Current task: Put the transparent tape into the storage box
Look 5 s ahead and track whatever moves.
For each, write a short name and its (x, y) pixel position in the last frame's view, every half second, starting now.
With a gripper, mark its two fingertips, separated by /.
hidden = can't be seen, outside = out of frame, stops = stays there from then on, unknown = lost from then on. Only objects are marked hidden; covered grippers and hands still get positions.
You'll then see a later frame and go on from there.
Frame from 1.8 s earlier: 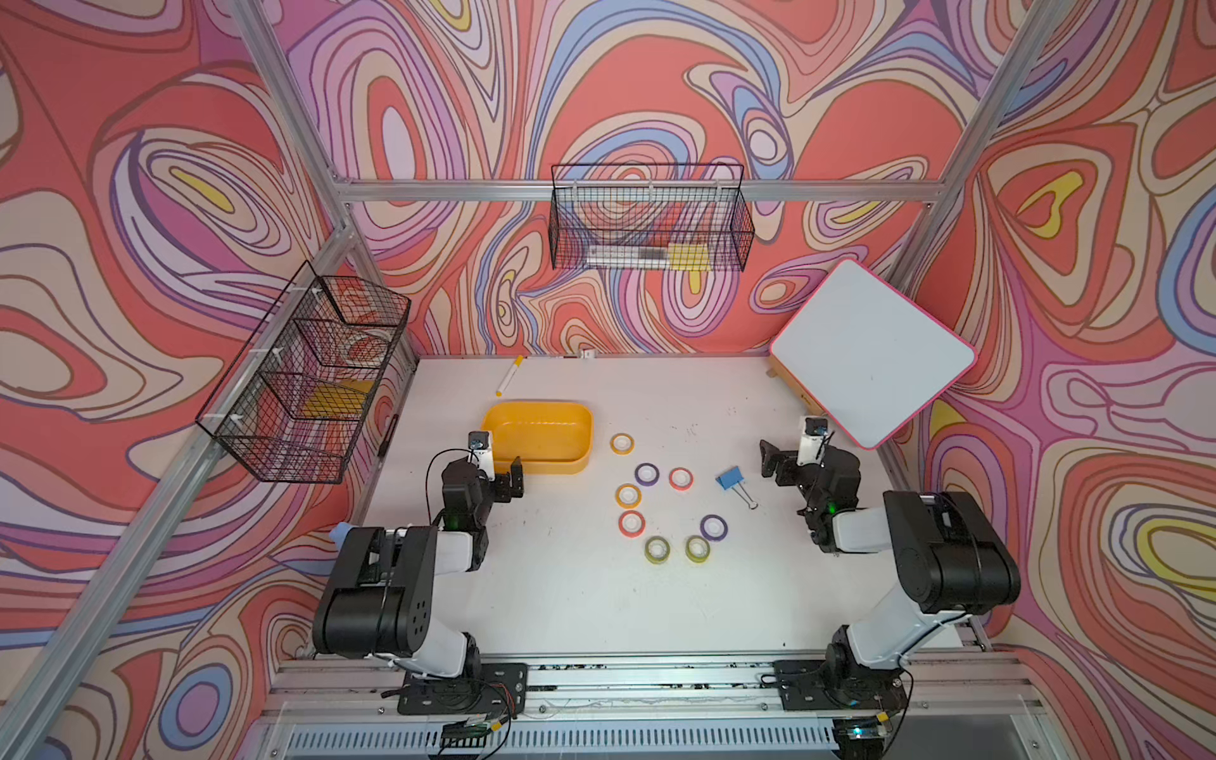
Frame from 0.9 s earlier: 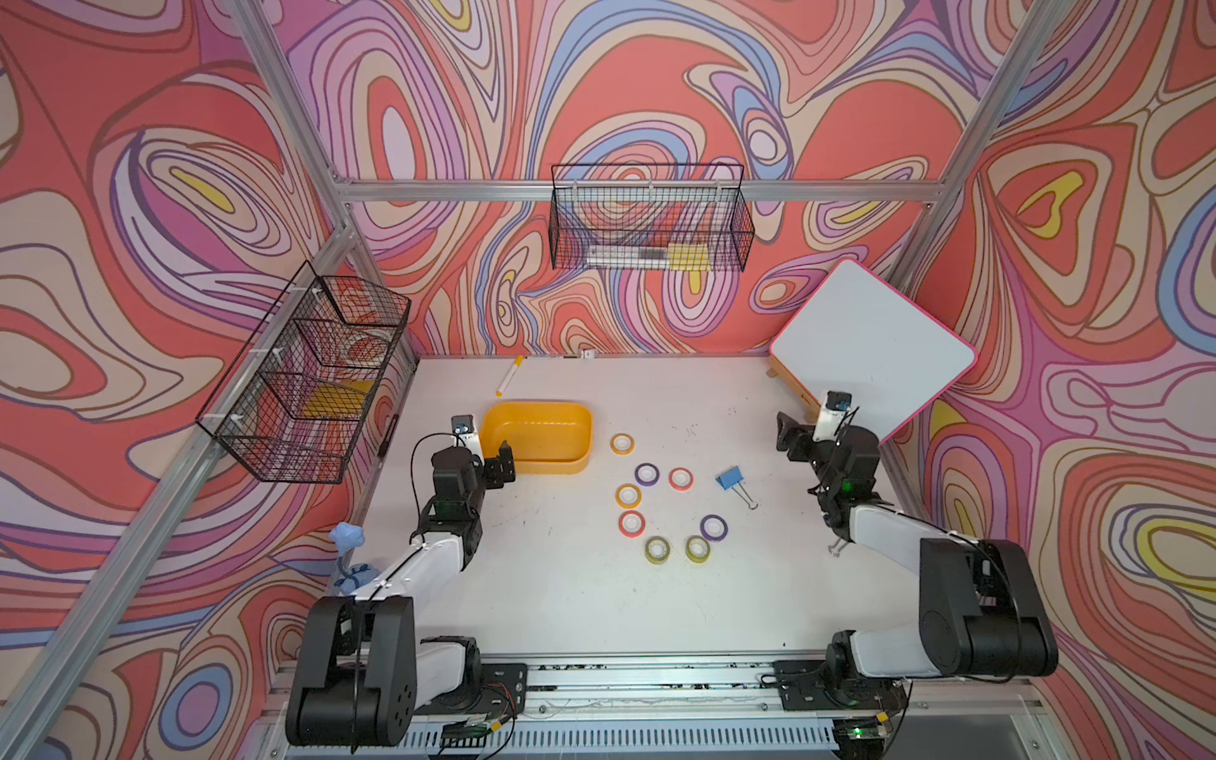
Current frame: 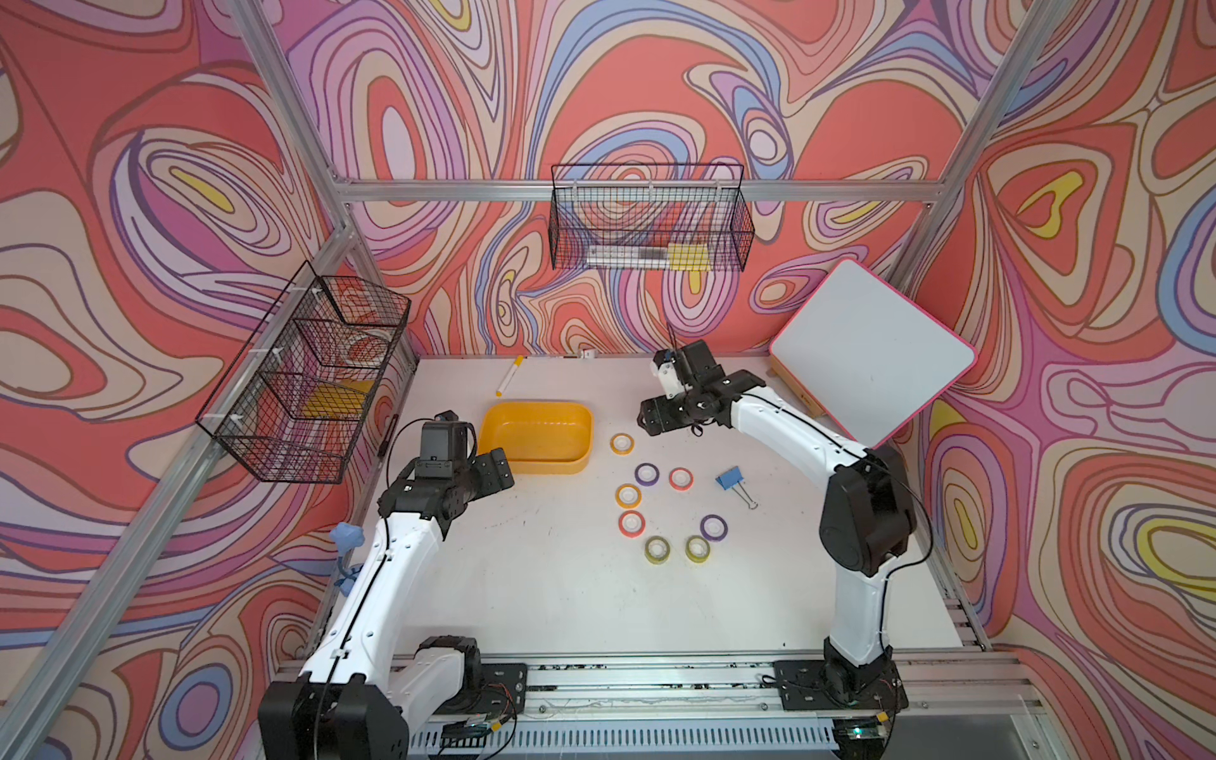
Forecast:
yellow storage box: (538, 435) (538, 435) (538, 435) (538, 435) (538, 435) (538, 436) (538, 438) (537, 448) (536, 469) stops
left gripper: (502, 450)/(511, 483) (507, 454)/(517, 486) (507, 454)/(517, 486) (502, 443)/(513, 474) (492, 431)/(503, 459) (487, 430)/(498, 454) (488, 432)/(498, 454) (487, 444)/(497, 465) (485, 467)/(495, 490) (488, 477)/(499, 500) (490, 479)/(500, 502)
right gripper: (638, 416)/(650, 435) (610, 431)/(619, 448) (606, 434)/(617, 452) stops

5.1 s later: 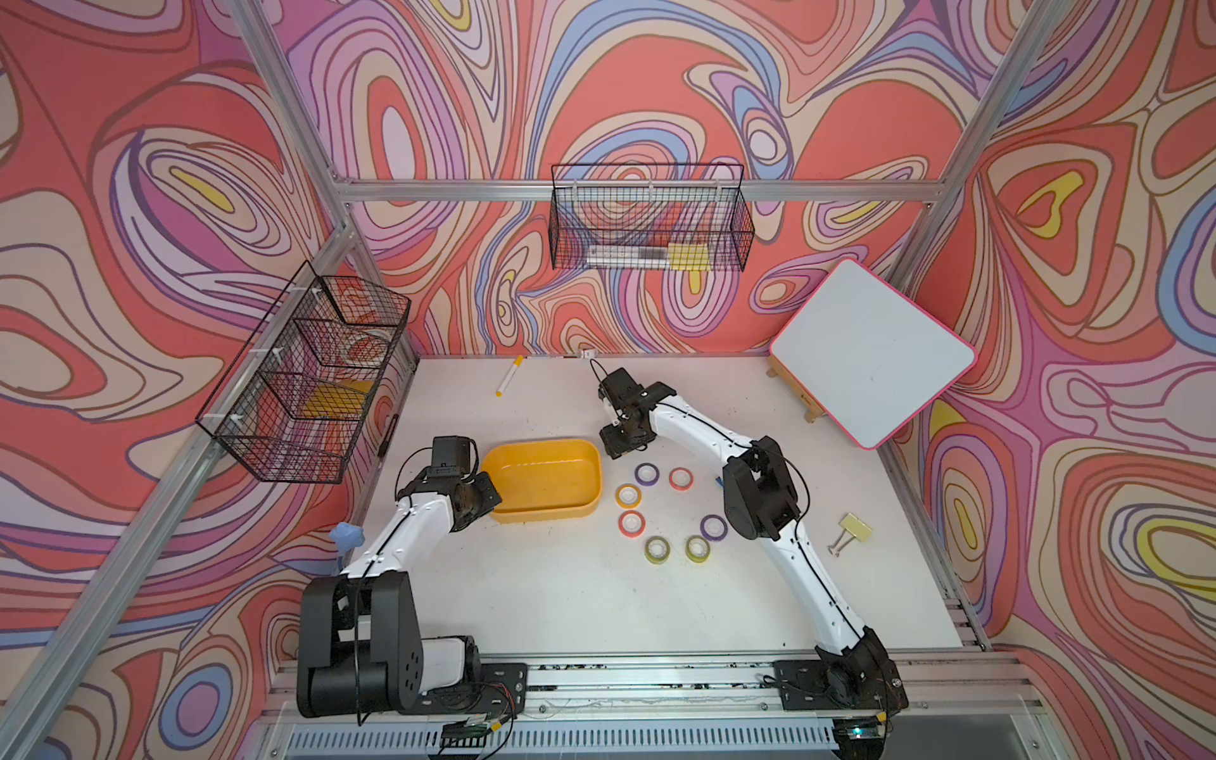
yellow storage box: (541, 477) (547, 479) (560, 481) stops
left gripper: (490, 479)/(500, 502) (496, 479)/(505, 502) (507, 481)/(517, 503) (511, 481)/(521, 503) (510, 474)/(519, 499) (509, 470)/(519, 497) (508, 467)/(517, 495) (507, 465)/(517, 494) (510, 467)/(520, 496) (517, 472)/(525, 500) (519, 473)/(526, 502)
right gripper: (602, 441)/(614, 458) (604, 441)/(616, 458) (633, 420)/(640, 439) (599, 431)/(610, 450) (579, 460)/(591, 479) (571, 471)/(584, 490) (569, 474)/(582, 491) (567, 465)/(581, 486) (615, 440)/(625, 462) (653, 444)/(659, 465) (662, 469)/(683, 472)

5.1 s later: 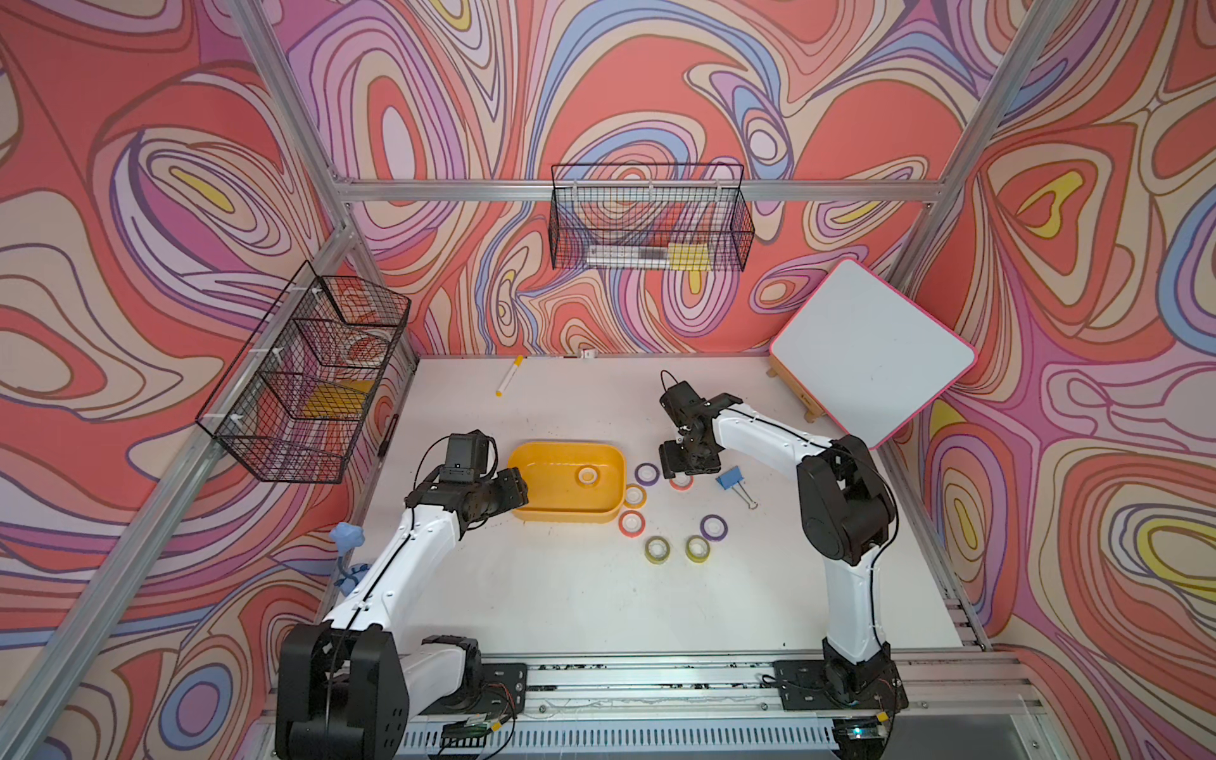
red tape roll: (680, 477) (680, 477) (680, 477) (680, 477) hidden hidden hidden hidden hidden hidden (559, 475)
left gripper: (519, 473)/(526, 502) (519, 473)/(526, 502) (519, 473)/(526, 502) (519, 473)/(526, 502) (518, 473)/(526, 502) (514, 471)/(522, 502) (513, 471)/(521, 502) (513, 471)/(521, 502) (513, 471)/(521, 502) (513, 466)/(521, 497) (513, 440)/(521, 472)
right gripper: (663, 475)/(688, 473) (665, 481)/(690, 479) (667, 483)/(688, 481) (665, 478)/(683, 478) (638, 456)/(651, 468) (583, 450)/(597, 465) (559, 458)/(572, 473) (551, 465)/(564, 480) (549, 469)/(563, 484) (561, 458)/(575, 478) (618, 423)/(628, 445)

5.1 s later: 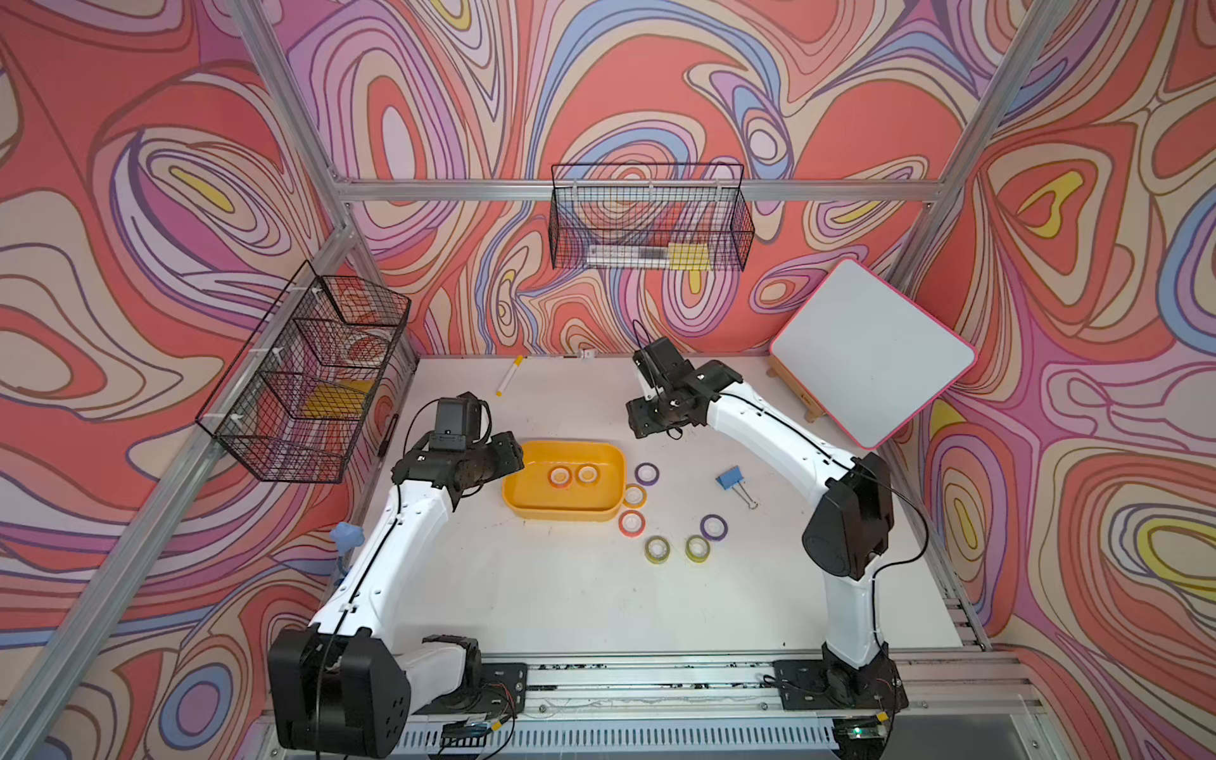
left gripper: (513, 435)/(521, 467) (519, 407)/(526, 443) (539, 404)/(544, 440) (546, 403)/(550, 439) (545, 403)/(549, 439) (545, 404)/(549, 440) (545, 408)/(549, 445) stops
right gripper: (629, 416)/(638, 439) (631, 397)/(640, 420) (638, 439)/(661, 446) (642, 460)/(671, 460) (642, 463)/(672, 464) (643, 465)/(671, 467) (648, 471)/(670, 473) stops

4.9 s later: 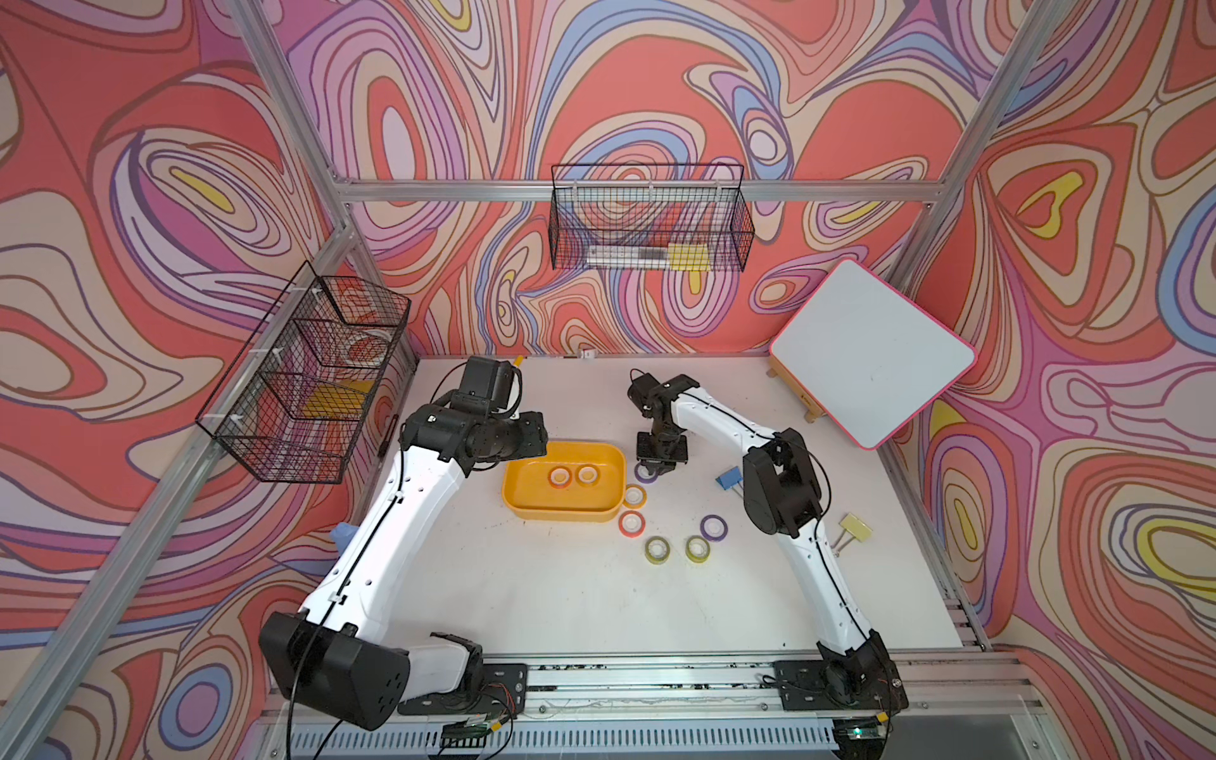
purple tape roll: (646, 473) (652, 467) (649, 462) (626, 472) (604, 482) (591, 490) stops
left gripper: (541, 414)/(545, 452) (539, 422)/(542, 460) (537, 429)/(539, 467) (535, 433)/(538, 471) (533, 437)/(537, 475) (532, 439)/(536, 477) (532, 441)/(534, 479) (530, 439)/(532, 479) (530, 452)/(532, 492) (533, 464)/(535, 502) (536, 467)/(537, 505)
right gripper: (644, 467)/(661, 473) (651, 463)/(664, 469) (646, 457)/(660, 463) (624, 466)/(637, 472) (601, 474)/(614, 481) (587, 481)/(600, 488) (585, 486)/(599, 494) (581, 475)/(597, 484) (593, 455)/(605, 468) (619, 462)/(629, 477) (651, 508)/(661, 528)

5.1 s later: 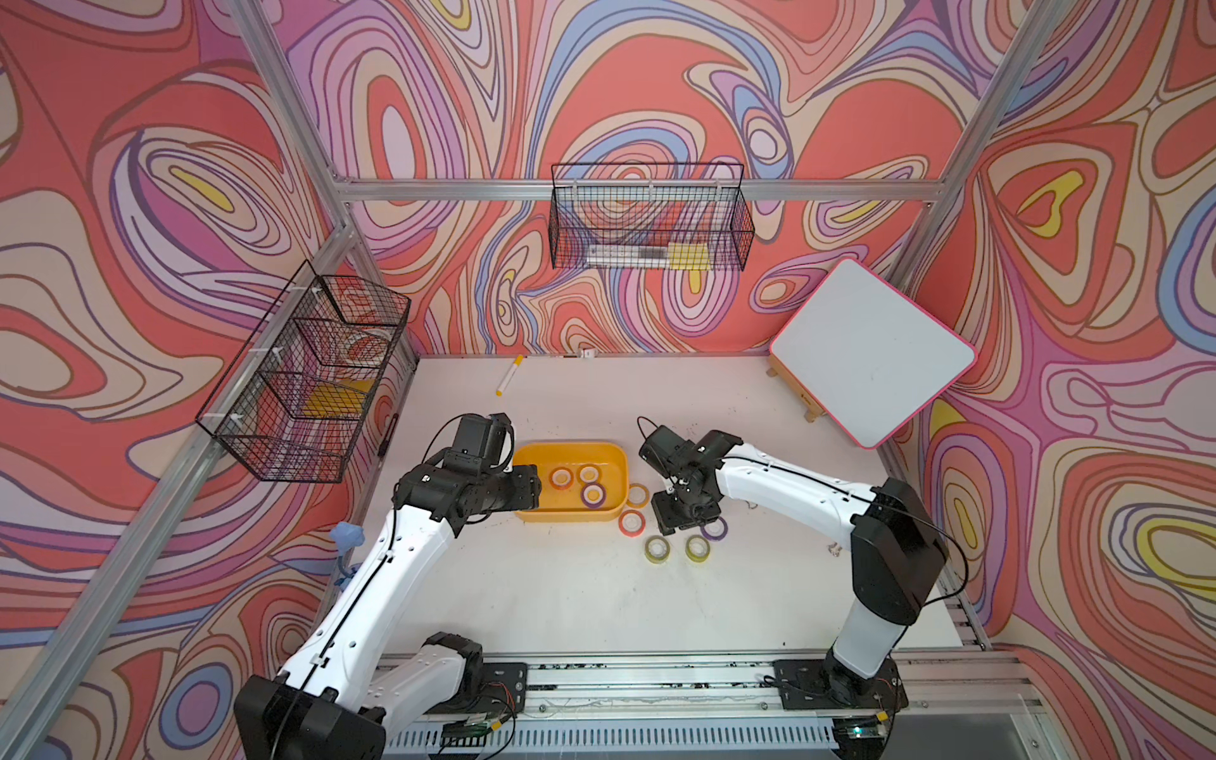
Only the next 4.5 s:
olive green tape roll: (656, 549) (656, 549) (656, 549) (656, 549) hidden hidden hidden hidden hidden (564, 496)
right gripper: (656, 515)/(665, 536) (644, 529)/(656, 549) (639, 541)/(651, 559) (642, 537)/(654, 555) (622, 503)/(633, 521) (572, 471)/(583, 488) (547, 481)/(558, 499) (544, 487)/(557, 504) (545, 487)/(558, 507) (540, 465)/(555, 488)

